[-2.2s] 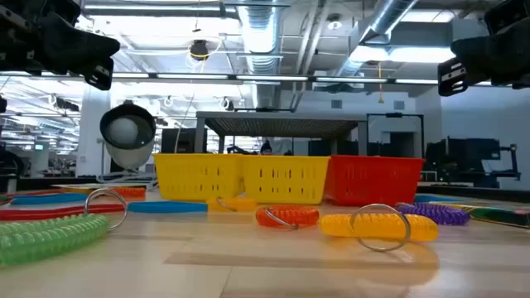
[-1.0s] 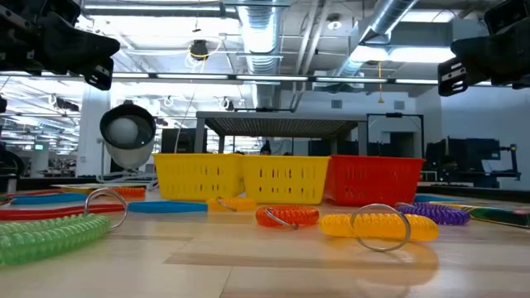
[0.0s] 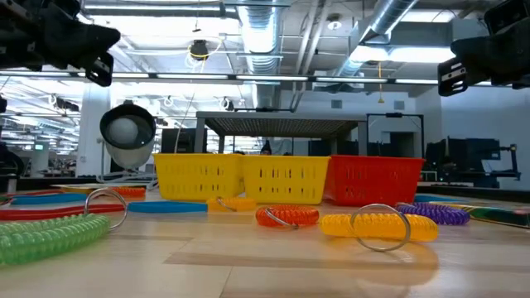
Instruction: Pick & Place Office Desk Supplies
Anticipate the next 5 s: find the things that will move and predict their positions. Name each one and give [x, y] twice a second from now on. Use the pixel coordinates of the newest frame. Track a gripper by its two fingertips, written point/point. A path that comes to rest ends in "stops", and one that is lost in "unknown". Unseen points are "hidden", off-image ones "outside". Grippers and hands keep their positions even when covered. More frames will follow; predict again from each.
robot's left gripper: [120, 36]/[120, 35] [119, 11]/[119, 11] outside outside outside [172, 15]/[172, 15] [196, 53]/[196, 52] [195, 56]/[195, 56] [194, 58]/[194, 58] [193, 56]/[193, 56] [191, 65]/[191, 65]
robot's right gripper: [453, 48]/[453, 48] [452, 42]/[452, 42] outside outside outside [393, 38]/[393, 38] [392, 137]/[392, 137] [417, 171]/[416, 170] [419, 173]/[429, 172] [426, 195]/[439, 191] [419, 200]/[434, 195]

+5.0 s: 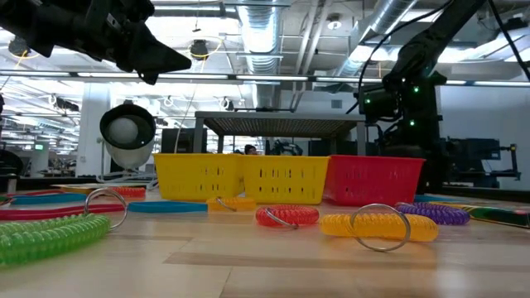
long red rubber band: hidden hidden hidden hidden [441, 182] [444, 170] [421, 125] [395, 43] [346, 41] [302, 41] [262, 35]
robot's left gripper: [191, 65]/[191, 65] [191, 65]/[191, 64] [192, 61]/[192, 61] [192, 60]/[192, 60] [193, 56]/[193, 56] [194, 54]/[193, 54] [195, 46]/[195, 46] [197, 36]/[197, 36] [195, 28]/[195, 27] [227, 36]/[222, 19] [256, 42]/[252, 22]
robot's right gripper: [419, 200]/[434, 195] [420, 200]/[435, 195] [431, 207]/[440, 205] [435, 206]/[435, 206] [437, 182]/[437, 182] [442, 146]/[442, 146] [411, 90]/[411, 90] [386, 3]/[386, 3] outside outside outside

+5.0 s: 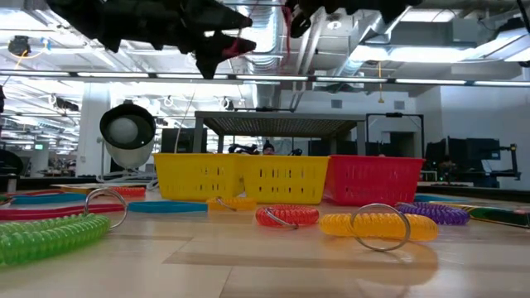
long red rubber band: [262, 35] [251, 29] [265, 54] [255, 42] [249, 39] [255, 43] [255, 43] [253, 43] [254, 38] [223, 52] [211, 74]
robot's left gripper: [256, 42]/[252, 22] [257, 23]/outside [255, 21]/outside [257, 29]/[249, 8] [257, 26]/[250, 5] [258, 27]/[256, 20] [257, 22]/[257, 21] [257, 22]/[257, 21] [252, 22]/[252, 22] [221, 17]/[221, 17] [223, 56]/[223, 55]
robot's right gripper: outside outside outside outside outside outside outside outside outside outside/[286, 19] [323, 52]/[313, 71]

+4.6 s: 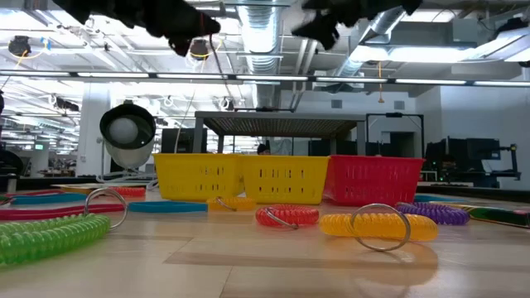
long red rubber band: [219, 58] [209, 79] [211, 121] [210, 146] hidden hidden hidden hidden hidden hidden hidden
robot's left gripper: [220, 30]/[220, 30] [224, 63]/[224, 62] [227, 104]/[226, 104] [224, 135]/[224, 135] [227, 157]/[227, 157] [218, 176]/[218, 176] [216, 177]/[215, 177] [229, 138]/[227, 133] [221, 65]/[218, 53] [197, 45]/[188, 30] [190, 9]/outside
robot's right gripper: [303, 14]/[295, 37] [326, 58]/[316, 77] [333, 86]/[325, 102] [332, 86]/[324, 103] [333, 84]/[325, 102] [335, 83]/[326, 101] [334, 83]/[326, 101] [334, 82]/[325, 100] [329, 78]/[322, 97] outside/[306, 25] outside

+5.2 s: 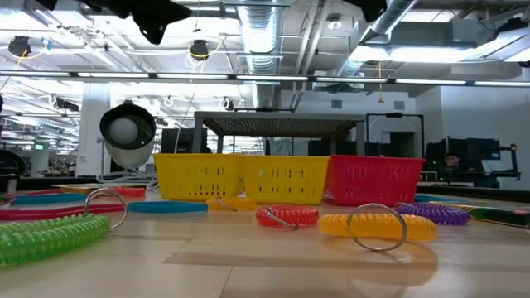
robot's left gripper: [190, 12]/outside [190, 11]/outside [188, 2]/outside [173, 22]/[161, 6] stops
robot's right gripper: outside outside outside/[389, 7] [424, 35]/[404, 63] [425, 119]/[422, 136] [432, 183]/[436, 185] [436, 200]/[440, 196] [439, 208]/[443, 201] [437, 206]/[440, 199] [439, 207]/[442, 200] [440, 206]/[442, 203]

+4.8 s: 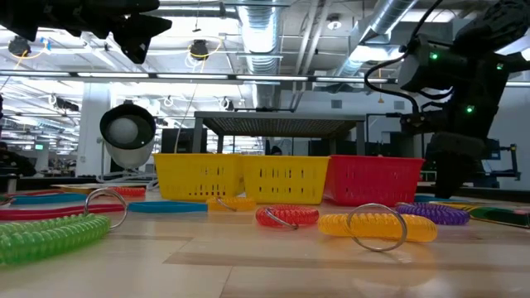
blue silicone wristband: [434, 199] [436, 199] [436, 199] [442, 195] [440, 175] [406, 109] [336, 47] [303, 47] [286, 44] [276, 33] [263, 36]
robot's left gripper: [171, 24]/[160, 6] [171, 24]/[159, 6] [171, 24]/[159, 6] [171, 23]/[159, 6] [171, 24]/[159, 6] [174, 28]/[164, 11] [199, 26]/[194, 8] [229, 39]/[227, 23] [237, 41]/[236, 25] [238, 35]/[238, 18] [239, 29]/[239, 12]
robot's right gripper: [439, 206]/[442, 202] [442, 205]/[443, 205] [442, 205]/[442, 205] [441, 192]/[441, 192] [437, 167]/[437, 167] [400, 100]/[400, 100] [338, 44]/[338, 44] [298, 47]/[298, 47] [288, 38]/[288, 38] [279, 29]/[279, 29] [267, 21]/[267, 21]

